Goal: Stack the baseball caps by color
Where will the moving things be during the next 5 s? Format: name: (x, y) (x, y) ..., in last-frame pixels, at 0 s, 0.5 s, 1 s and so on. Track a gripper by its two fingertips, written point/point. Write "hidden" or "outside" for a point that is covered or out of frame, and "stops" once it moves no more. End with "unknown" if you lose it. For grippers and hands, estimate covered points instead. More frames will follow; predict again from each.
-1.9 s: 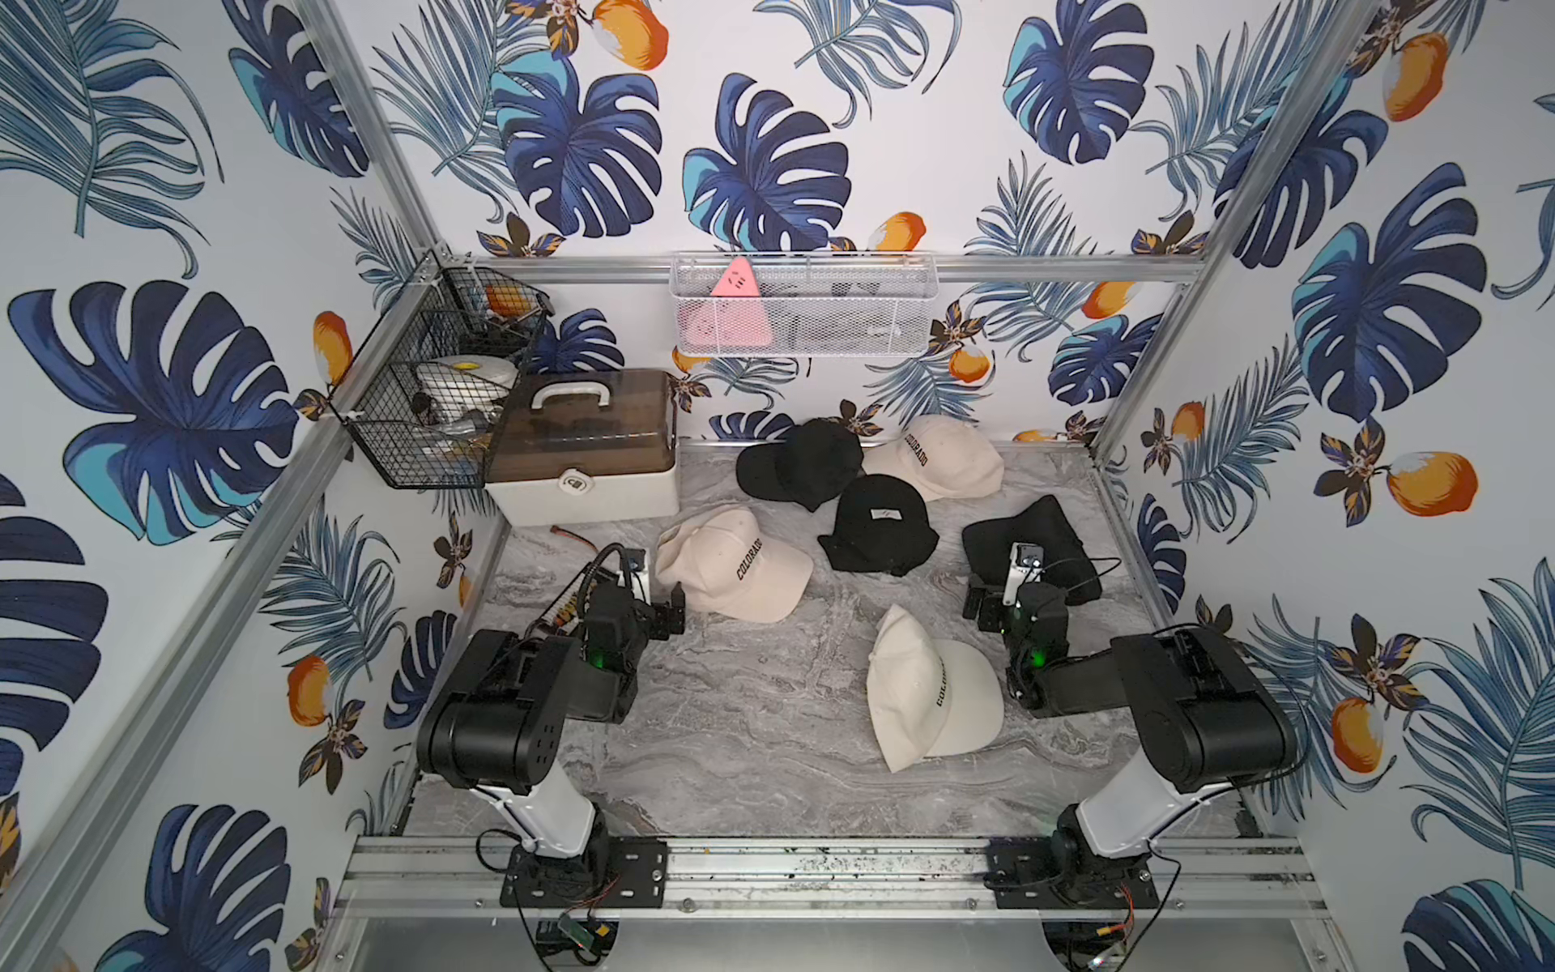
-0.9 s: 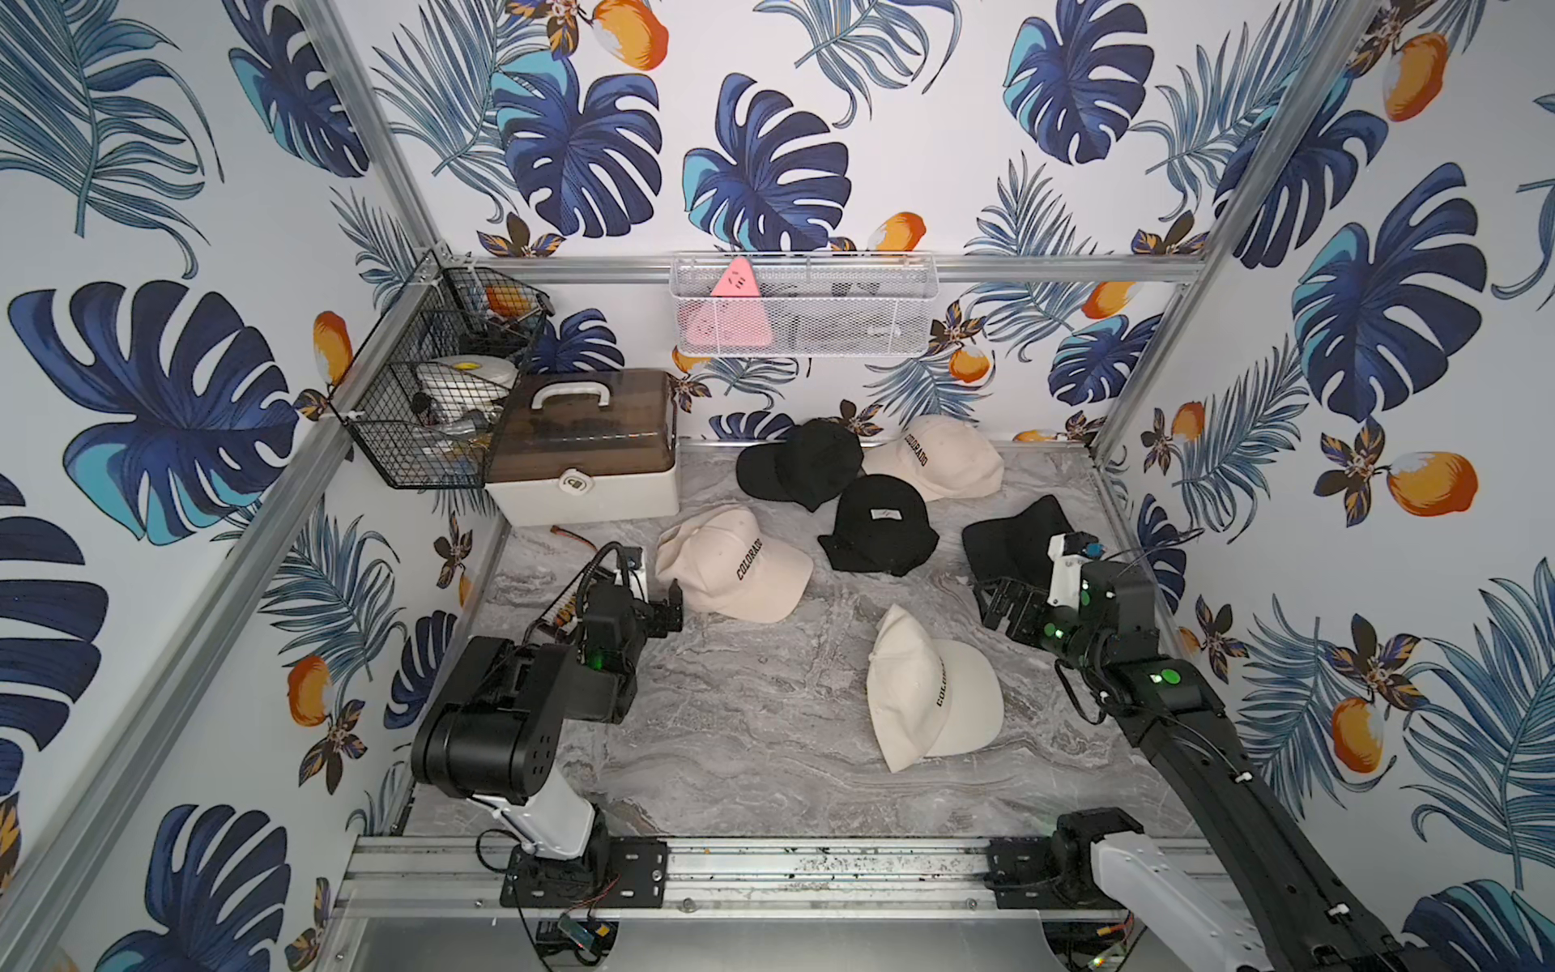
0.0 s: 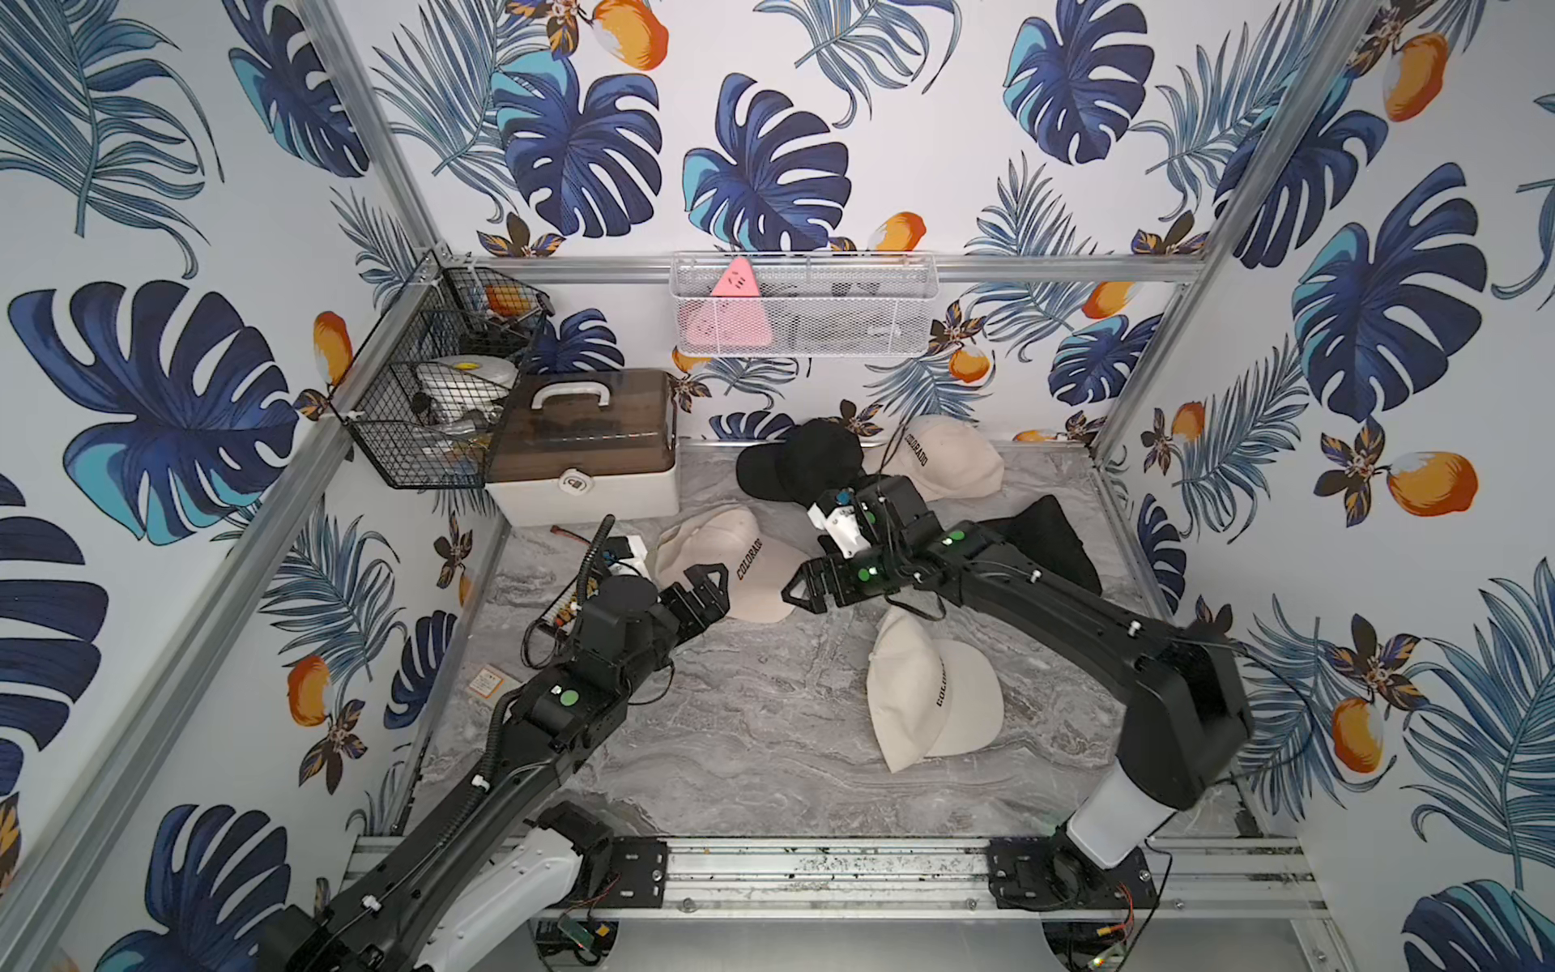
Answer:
beige COLORADO cap: (734, 564) (733, 565) (734, 588) (740, 639) (744, 664) (746, 673) (752, 672) stops
robot's left gripper: (678, 597)/(726, 569) (657, 652)/(707, 612) (644, 662)/(687, 617) (641, 668)/(682, 622) (657, 686)/(691, 637) (673, 672)/(702, 631) (689, 645)/(716, 605) (680, 635)/(709, 597) (680, 607)/(722, 574) (813, 668)/(858, 657) (865, 697)/(908, 690)
robot's right gripper: (784, 596)/(828, 584) (740, 543)/(780, 533) (741, 578)/(777, 573) (742, 636)/(785, 630) (756, 602)/(799, 602) (760, 678)/(804, 682) (770, 698)/(814, 706) (772, 709)/(822, 715) (787, 644)/(839, 643) (910, 534)/(944, 561) (949, 537)/(966, 575)

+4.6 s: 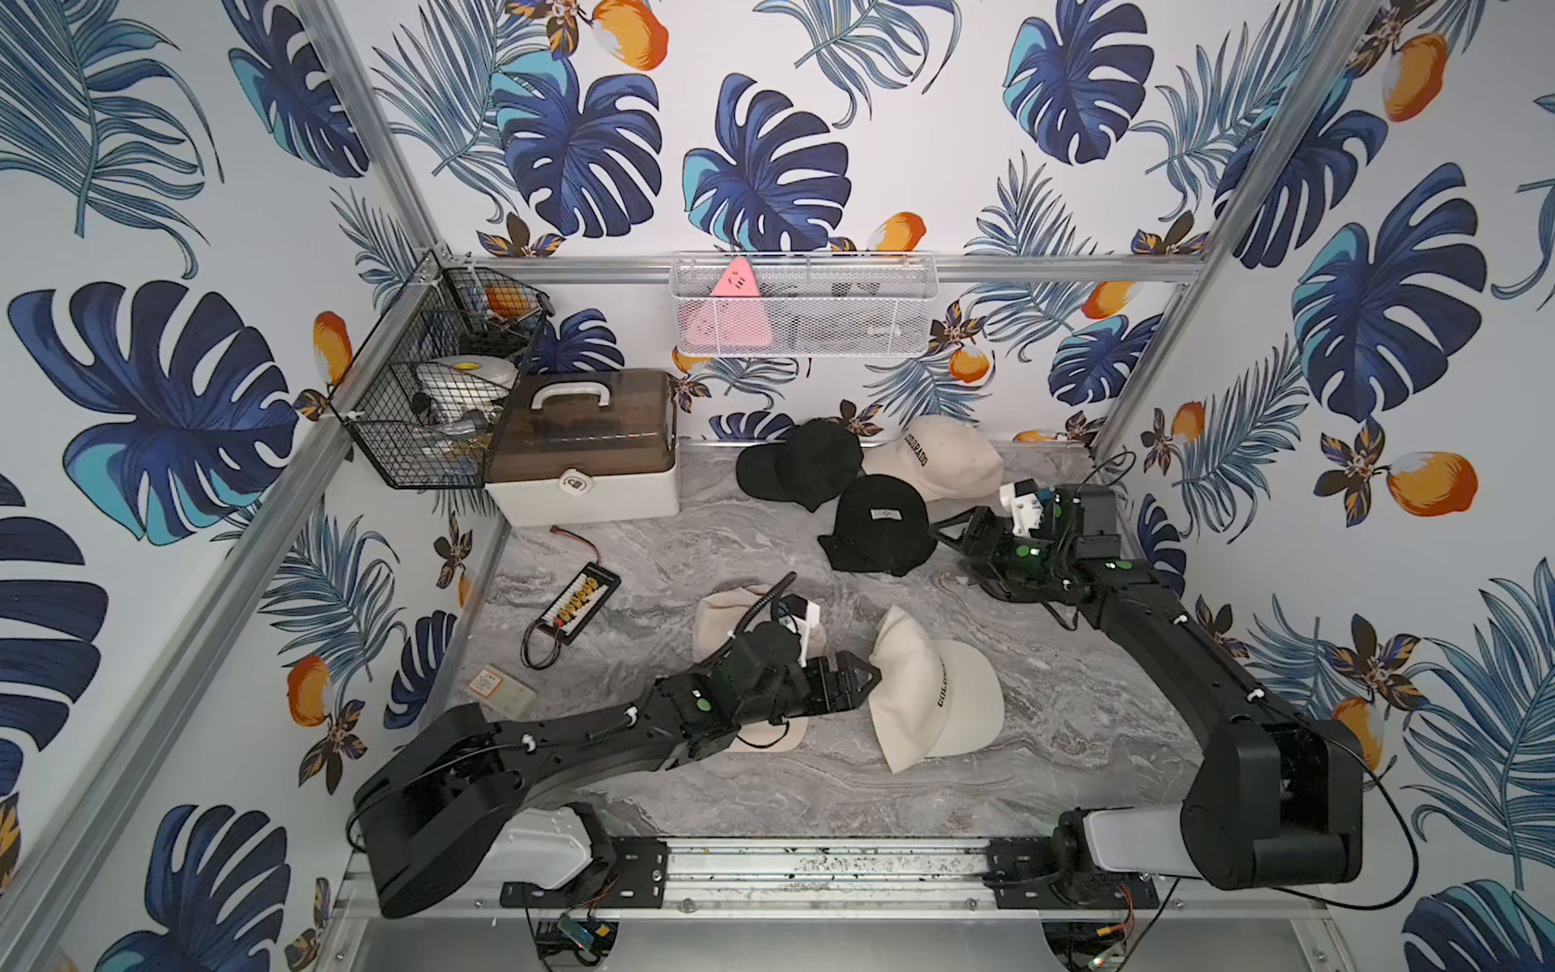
cream COLORADO cap: (931, 688) (933, 688) (920, 667) (903, 628) (826, 693) (808, 708) (798, 718) (794, 717) (786, 703) (768, 671) (750, 669)
robot's left gripper: (834, 683)/(880, 675) (869, 697)/(908, 691) (914, 658)/(916, 658) (911, 594)/(914, 596) (844, 650)/(845, 653) (807, 694)/(807, 698) (803, 717)/(803, 720) (797, 709)/(797, 713) (795, 675)/(795, 679) (761, 638)/(762, 641) (745, 617)/(746, 620)
robot's right gripper: (930, 529)/(957, 562) (949, 542)/(964, 581) (958, 558)/(977, 594) (961, 552)/(991, 577) (873, 592)/(895, 586) (878, 681)/(864, 614) (854, 709)/(821, 648) (840, 713)/(821, 684) (824, 690)/(823, 687) (792, 653)/(793, 651) (773, 628)/(775, 627)

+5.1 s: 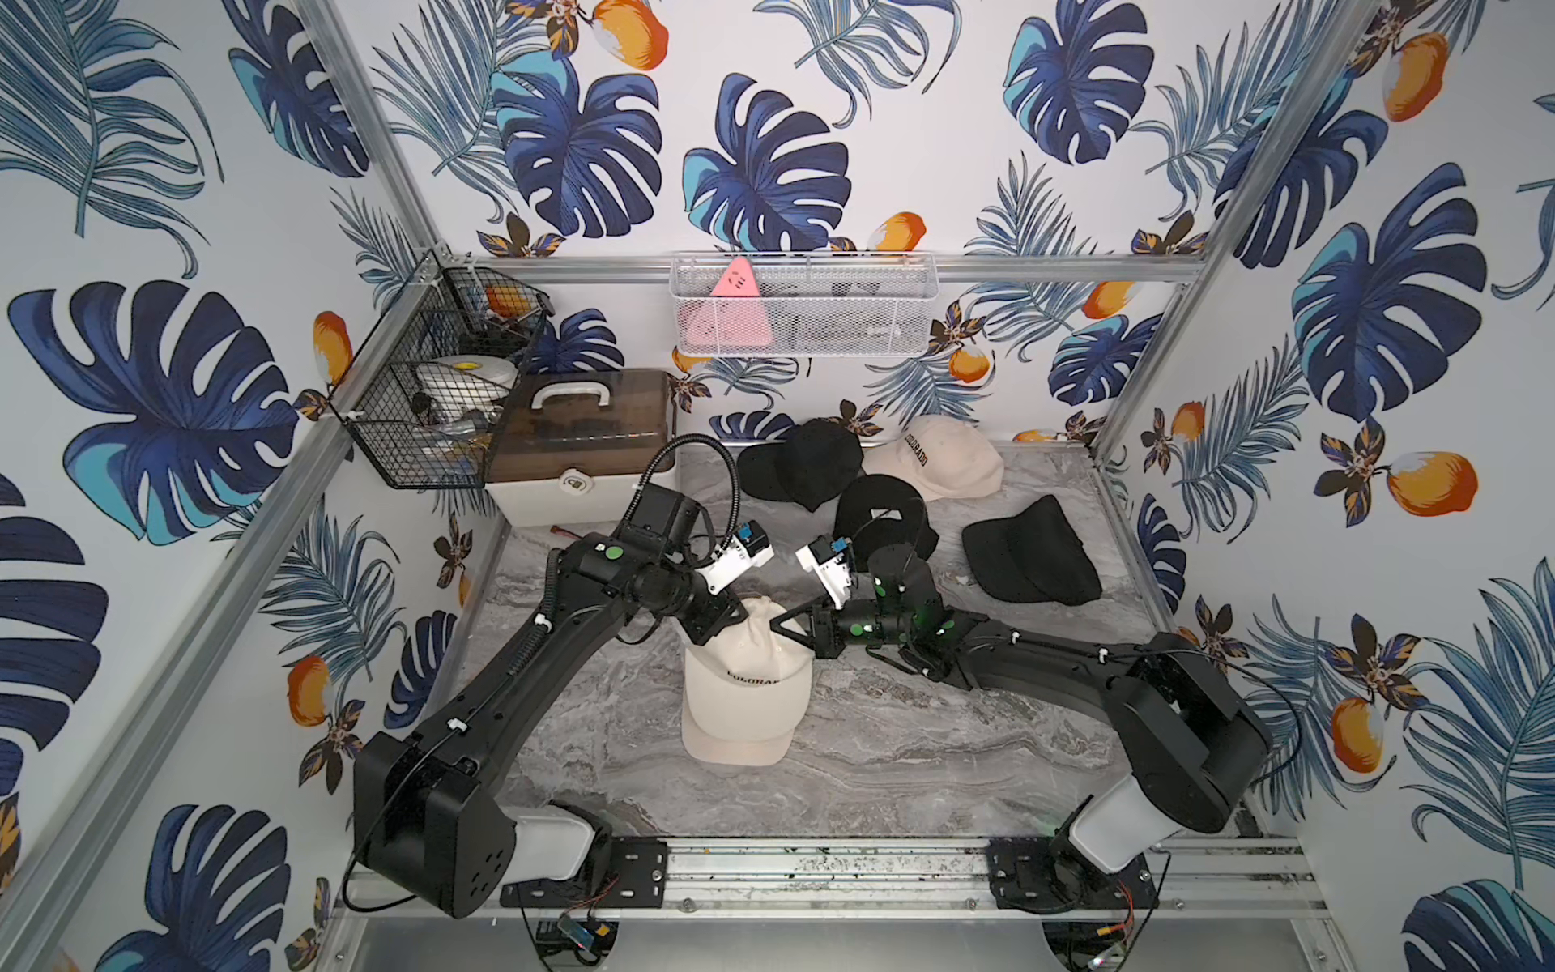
cream COLORADO cap: (746, 668) (741, 677) (743, 671) (739, 646) (714, 666) (724, 666) (730, 678) (731, 680) (741, 678) stops
robot's left gripper: (740, 609)/(746, 619) (662, 589)/(725, 599) (617, 656)/(671, 621) (617, 648)/(645, 598) (571, 610)/(615, 564) (574, 626)/(621, 582) (603, 643)/(644, 600) (660, 671)/(694, 628) (701, 677)/(739, 640) (714, 660)/(754, 626) (693, 631)/(740, 602)
robot's right gripper: (773, 624)/(774, 623) (773, 621)/(786, 618) (763, 605)/(764, 605) (727, 598)/(728, 597) (700, 610)/(701, 609) (715, 605)/(717, 604) (758, 604)/(770, 602) (775, 621)/(803, 606) (785, 622)/(805, 621) (785, 644)/(793, 646) (812, 594)/(835, 597)

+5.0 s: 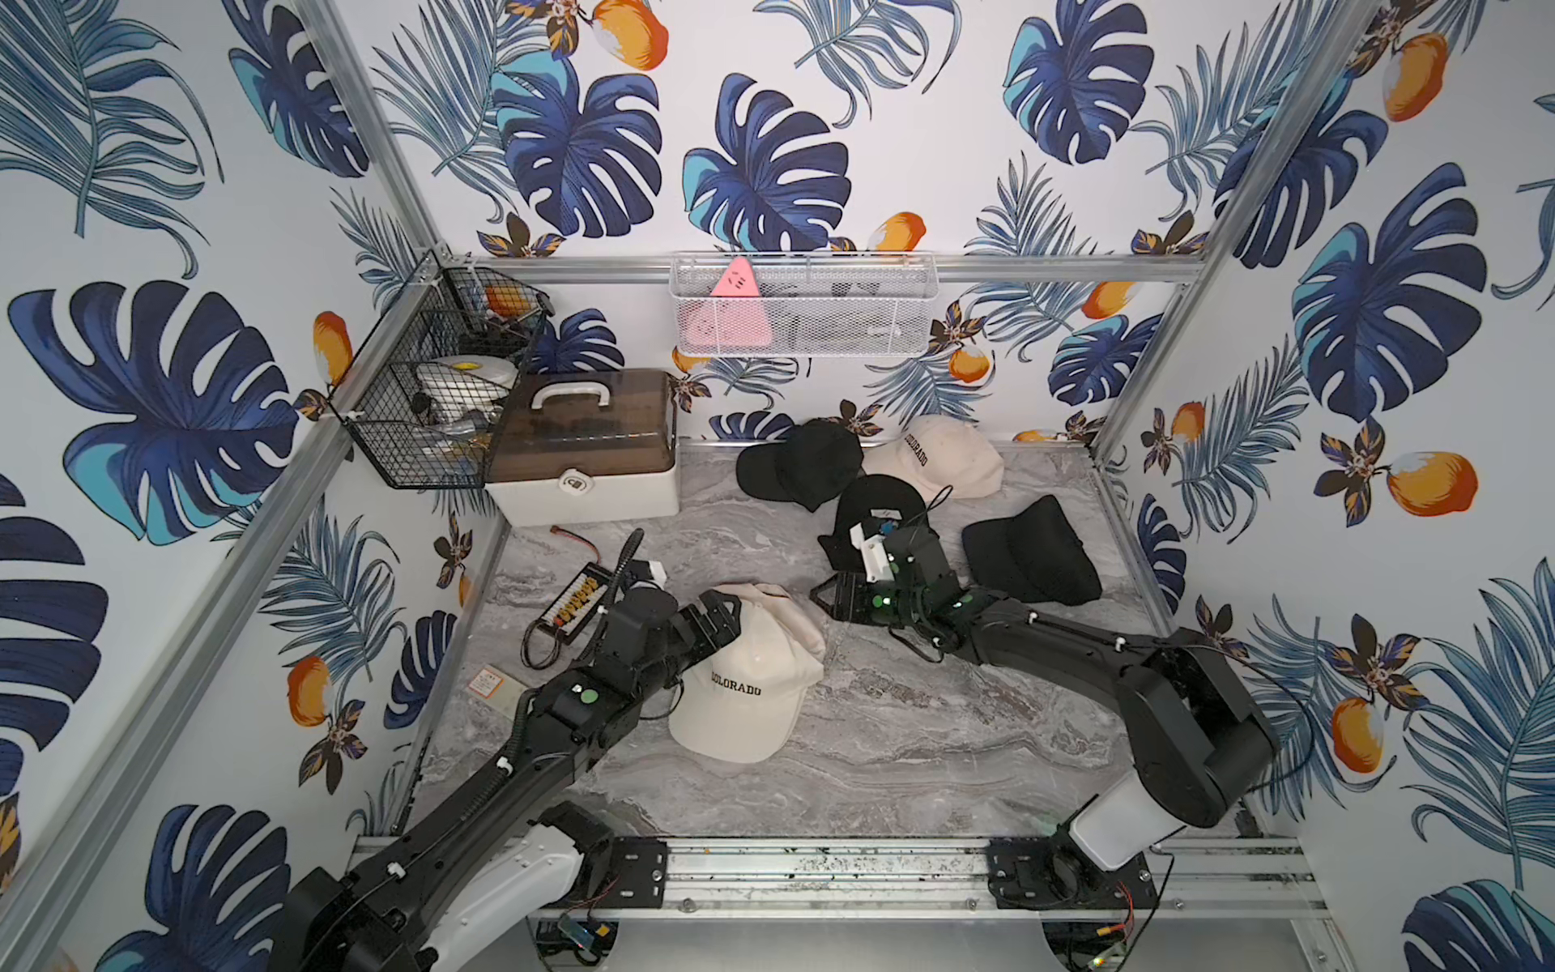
beige COLORADO cap: (935, 459) (935, 459) (935, 459) (935, 459) (931, 457) (953, 453) (969, 453) (848, 496) (827, 580) (819, 607) (817, 613)
robot's left gripper: (693, 631)/(740, 602) (715, 539)/(776, 543) (727, 562)/(782, 581) (722, 561)/(771, 573) (723, 562)/(770, 567) (720, 562)/(767, 565) (718, 563)/(765, 565) (672, 541)/(719, 532) (668, 546)/(715, 535) (704, 554)/(746, 540) (757, 565)/(805, 550)
robot's right gripper: (812, 593)/(835, 597) (932, 468)/(949, 488) (957, 444)/(981, 472) (961, 437)/(999, 467) (951, 458)/(965, 470) (968, 435)/(969, 436) (987, 390)/(988, 391) (834, 475)/(835, 474) (879, 558)/(880, 558) (871, 581)/(872, 581) (874, 578)/(875, 578)

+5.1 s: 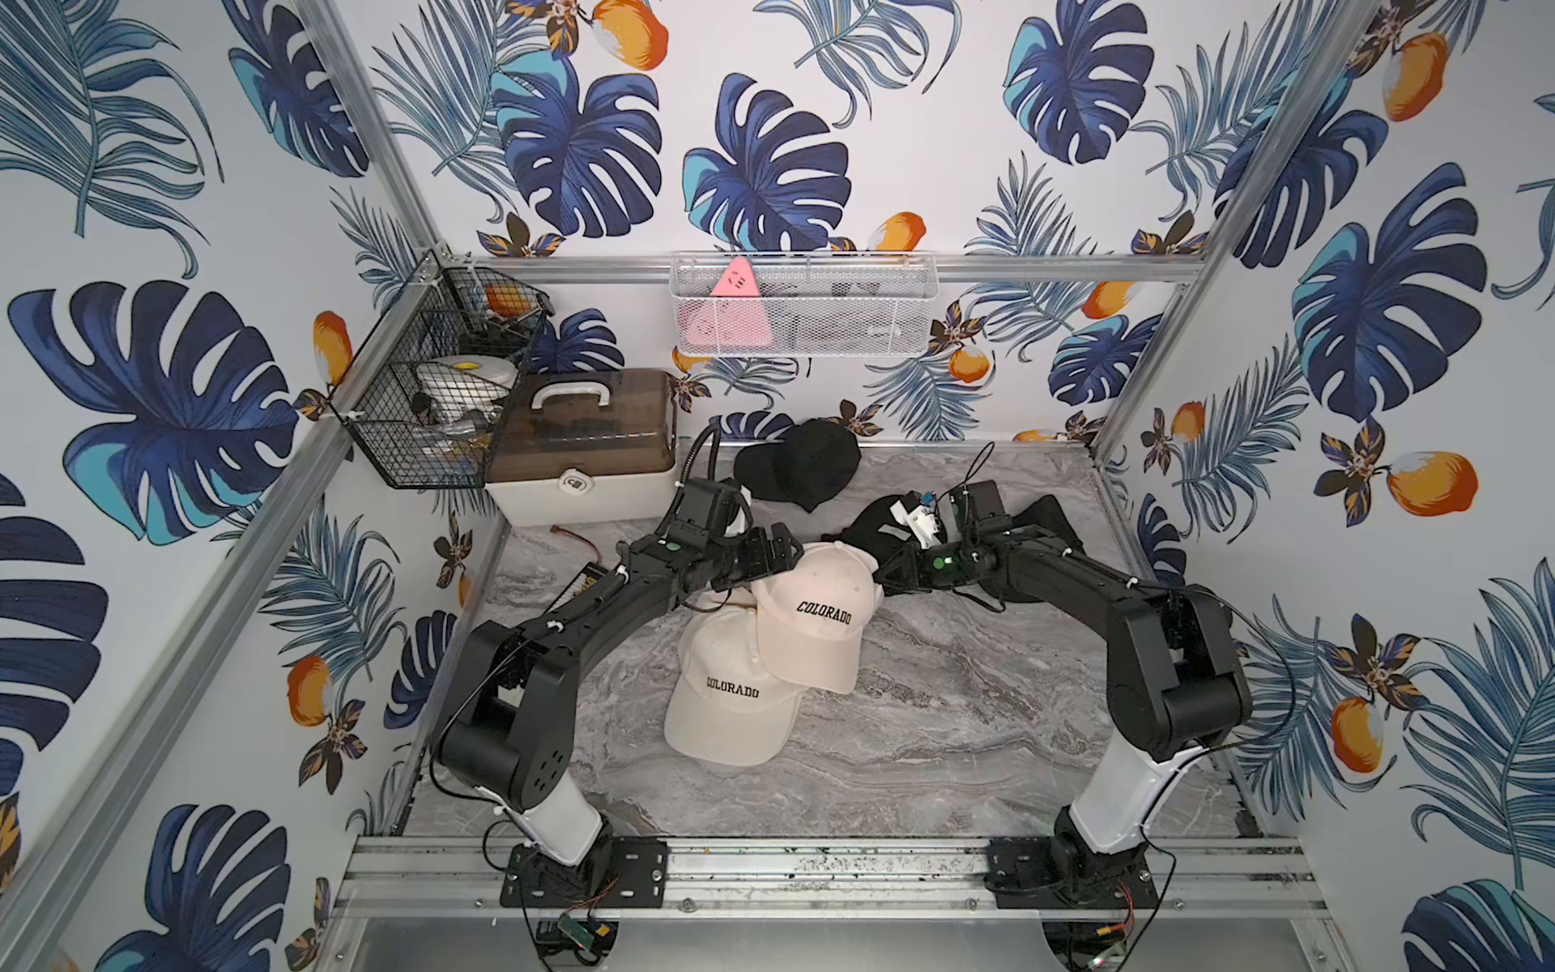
beige COLORADO cap: (816, 615) (824, 612) (821, 588) (755, 629) (734, 664) (733, 660) (731, 678) (732, 687) stops
robot's left gripper: (755, 567)/(803, 551) (785, 567)/(796, 556) (797, 528)/(799, 526) (719, 546)/(720, 544) (686, 599)/(688, 597) (683, 606)/(684, 604) (660, 621)/(678, 603) (631, 615)/(665, 585) (640, 641)/(677, 612) (674, 654)/(710, 628) (666, 658)/(710, 625)
robot's right gripper: (873, 578)/(874, 578) (867, 575)/(868, 575) (873, 556)/(874, 556) (824, 593)/(825, 593) (789, 626)/(790, 626) (783, 622)/(784, 622) (770, 642)/(785, 639) (778, 653)/(801, 648) (775, 658)/(784, 656) (806, 685)/(820, 682) (806, 665)/(839, 666)

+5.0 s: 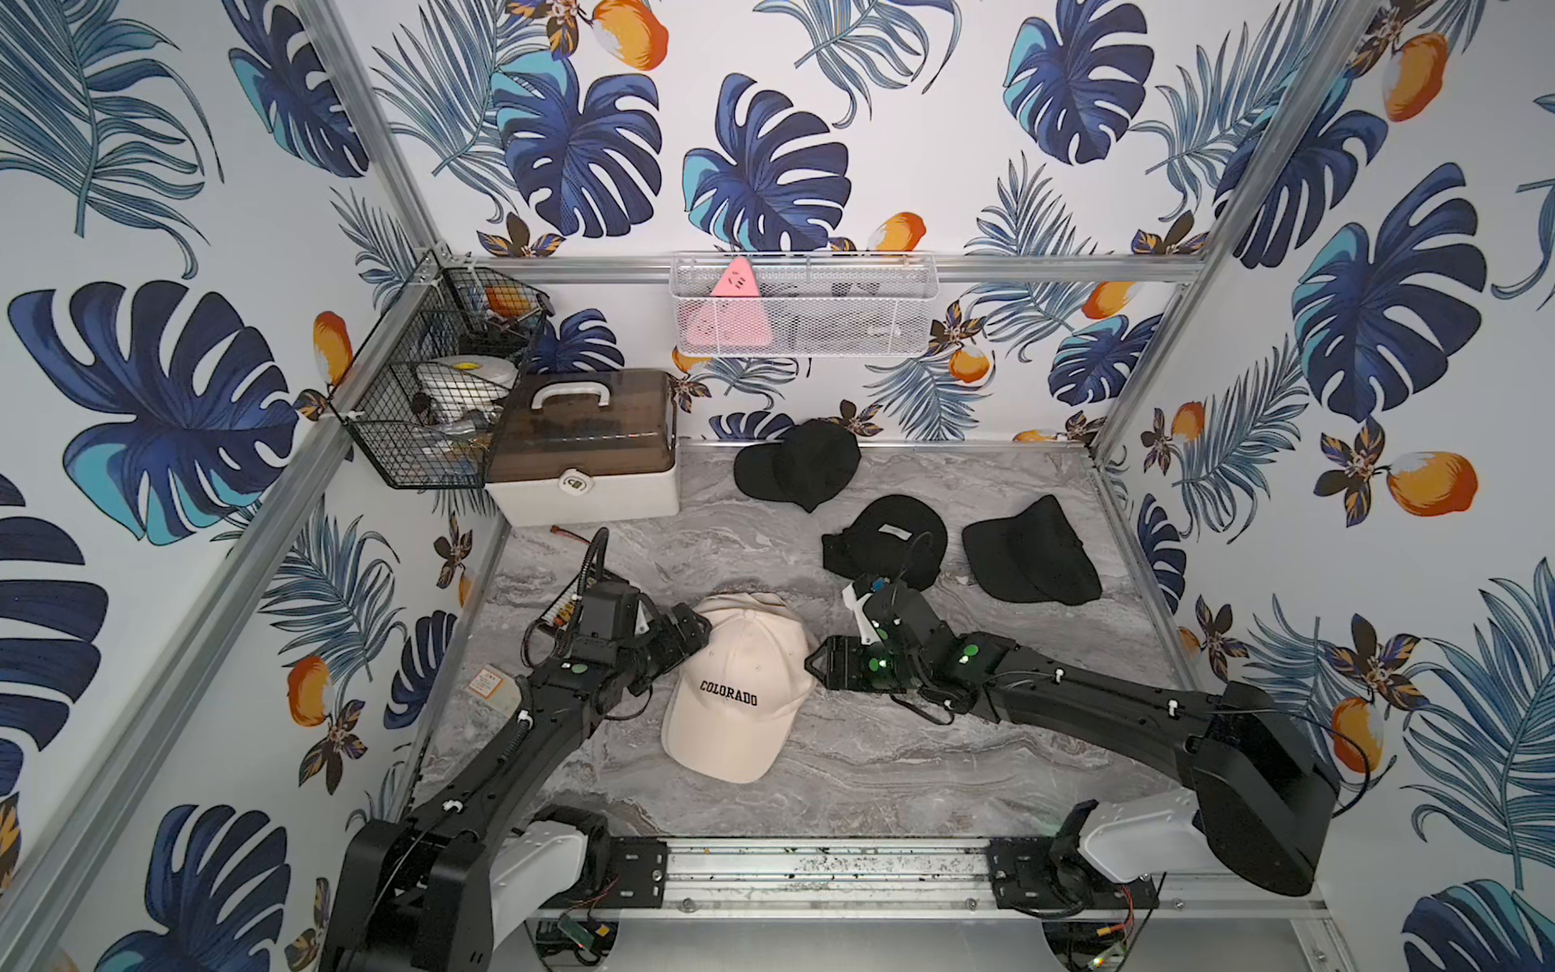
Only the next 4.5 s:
cream COLORADO cap: (736, 688) (743, 685) (767, 688) stops
beige COLORADO cap: (739, 693) (746, 690) (767, 693) stops
robot's left gripper: (666, 658)/(710, 625) (676, 674)/(712, 639) (693, 672)/(732, 638) (681, 654)/(722, 621) (686, 571)/(736, 550) (753, 561)/(801, 557) (836, 598)/(883, 589) (858, 586)/(901, 560) (857, 587)/(896, 556) (885, 563)/(887, 562)
robot's right gripper: (806, 665)/(839, 668) (805, 653)/(837, 663) (825, 658)/(854, 669) (830, 645)/(863, 654) (922, 542)/(963, 568) (905, 535)/(938, 556) (911, 551)/(918, 558) (940, 524)/(966, 545) (971, 515)/(1002, 539) (980, 519)/(1015, 543)

